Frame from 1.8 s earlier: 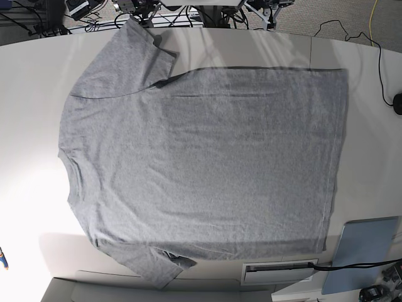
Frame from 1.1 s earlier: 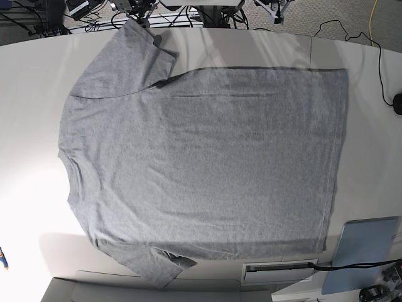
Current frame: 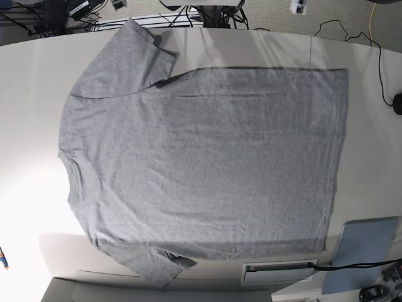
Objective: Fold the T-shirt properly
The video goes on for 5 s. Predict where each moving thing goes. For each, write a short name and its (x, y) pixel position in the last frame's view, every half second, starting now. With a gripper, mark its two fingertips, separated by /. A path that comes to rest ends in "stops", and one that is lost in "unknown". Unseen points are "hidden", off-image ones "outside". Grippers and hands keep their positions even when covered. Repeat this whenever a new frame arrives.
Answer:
grey T-shirt: (197, 157) (197, 157) (197, 157) (197, 157) (197, 158) (197, 159) (197, 159) (196, 158) (196, 158) (194, 153) (192, 142)
robot's left gripper: outside (329, 4)/(321, 0) (353, 60)/(340, 46) (338, 82)/(329, 65) (341, 98)/(332, 83) (331, 83)/(331, 82) (331, 81)/(330, 79) (329, 79)/(329, 78) (329, 79)/(329, 78) (322, 65)/(322, 64) (331, 42)/(330, 41)
robot's right gripper: outside outside (89, 23)/(83, 30) (84, 44)/(71, 58) (83, 45)/(70, 59) (90, 47)/(79, 63) (92, 45)/(87, 61) (102, 61)/(99, 76) (105, 73)/(104, 77) (90, 61)/(89, 63) (84, 38)/(84, 39)

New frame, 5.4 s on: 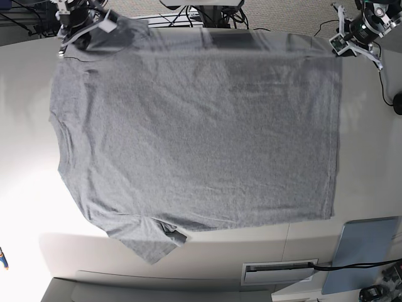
grey T-shirt: (190, 133) (191, 150) (193, 160) (193, 160) (192, 161) (192, 161) (192, 162) (192, 162) (192, 162) (192, 162) (192, 158)
robot's left gripper: (339, 59)/(338, 57) (340, 97)/(339, 96) (339, 116)/(338, 115) (338, 122)/(336, 121) (338, 125)/(337, 124) (339, 130)/(338, 129) (339, 130)/(338, 129) (344, 133)/(333, 126) (334, 123)/(334, 122) (321, 115)/(321, 115) (318, 89)/(318, 89)
robot's right gripper: (77, 47)/(76, 48) (70, 95)/(69, 96) (69, 124)/(68, 125) (85, 139)/(84, 141) (86, 144)/(85, 145) (85, 146)/(85, 147) (85, 151)/(85, 152) (94, 138)/(86, 150) (81, 141)/(79, 143) (79, 117)/(79, 117) (78, 98)/(78, 98)

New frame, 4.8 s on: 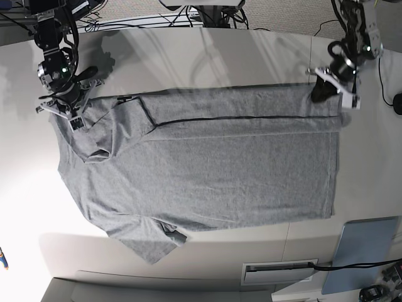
grey T-shirt: (192, 162) (191, 152) (189, 142) (189, 140) (195, 128) (190, 112) (194, 110) (198, 107) stops
robot's left gripper: (317, 101)/(317, 101) (315, 72)/(315, 72) (338, 69)/(337, 69) (323, 104)/(323, 104) (318, 62)/(318, 62) (319, 49)/(318, 49) (336, 60)/(336, 59) (358, 124)/(341, 121) (353, 160)/(338, 161) (351, 168)/(338, 171) (335, 165)/(332, 166)
robot's right gripper: (79, 107)/(79, 107) (82, 77)/(82, 77) (79, 62)/(79, 62) (79, 62)/(79, 63) (75, 62)/(75, 62) (61, 46)/(60, 46) (63, 71)/(62, 71) (83, 109)/(66, 117) (90, 121)/(72, 127) (91, 120)/(73, 126) (90, 123)/(72, 129)

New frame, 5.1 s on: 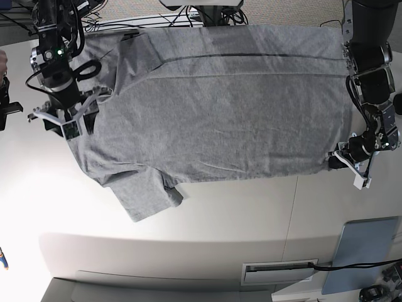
grey T-shirt: (200, 106) (200, 106) (200, 106) (201, 107) (207, 104) (207, 85) (204, 80) (202, 78) (202, 78) (204, 78) (207, 77)
robot's left gripper: (333, 165)/(332, 165) (332, 164)/(331, 164) (332, 164)/(331, 164) (332, 165)/(331, 165) (339, 166)/(338, 166) (346, 128)/(344, 128) (345, 99)/(344, 99) (345, 99)/(343, 99) (345, 99)/(343, 99) (345, 97)/(344, 97) (351, 90)/(350, 90)
robot's right gripper: (90, 126)/(71, 131) (87, 168)/(71, 170) (122, 185)/(107, 186) (119, 182)/(117, 182) (112, 191)/(111, 191) (89, 143)/(88, 144) (87, 104)/(86, 104) (84, 92)/(82, 92) (85, 90)/(83, 91) (88, 85)/(75, 88) (88, 85)/(75, 89)

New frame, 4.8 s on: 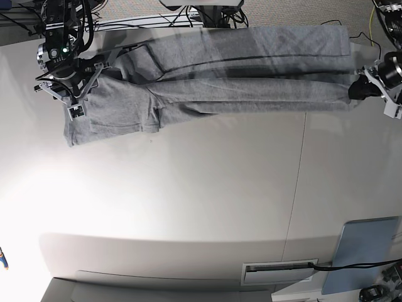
grey T-shirt: (205, 77) (210, 76) (210, 75) (210, 75) (210, 75) (211, 75) (211, 75) (212, 75) (214, 78) (213, 82) (207, 84)
robot's left gripper: (354, 99)/(353, 99) (352, 81)/(351, 81) (359, 76)/(347, 76) (353, 73)/(342, 75) (358, 75)/(347, 76) (363, 77)/(348, 77) (369, 73)/(353, 73) (356, 69)/(345, 70) (353, 74)/(351, 74) (368, 100)/(366, 100) (303, 97)/(300, 97)
robot's right gripper: (88, 85)/(75, 89) (88, 86)/(75, 90) (88, 86)/(75, 90) (87, 88)/(74, 91) (87, 89)/(74, 92) (88, 89)/(75, 93) (91, 90)/(78, 93) (91, 90)/(78, 93) (92, 93)/(79, 97) (70, 103)/(57, 105) (69, 104)/(56, 106)

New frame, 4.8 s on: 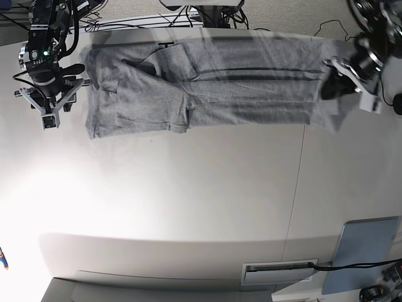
grey T-shirt: (210, 84) (201, 85) (191, 85) stops
robot's left gripper: (329, 100)/(327, 99) (248, 88)/(245, 87) (226, 96)/(223, 96) (212, 103)/(194, 89) (263, 96)/(242, 85) (217, 63)/(205, 46) (254, 96)/(237, 82) (258, 96)/(241, 83) stops
robot's right gripper: (69, 104)/(56, 105) (69, 104)/(56, 106) (69, 104)/(56, 106) (69, 104)/(56, 106) (69, 104)/(56, 106) (69, 104)/(56, 106) (91, 91)/(78, 94) (78, 93)/(59, 94) (103, 92)/(90, 90) (116, 90)/(104, 88) (129, 91)/(117, 91)

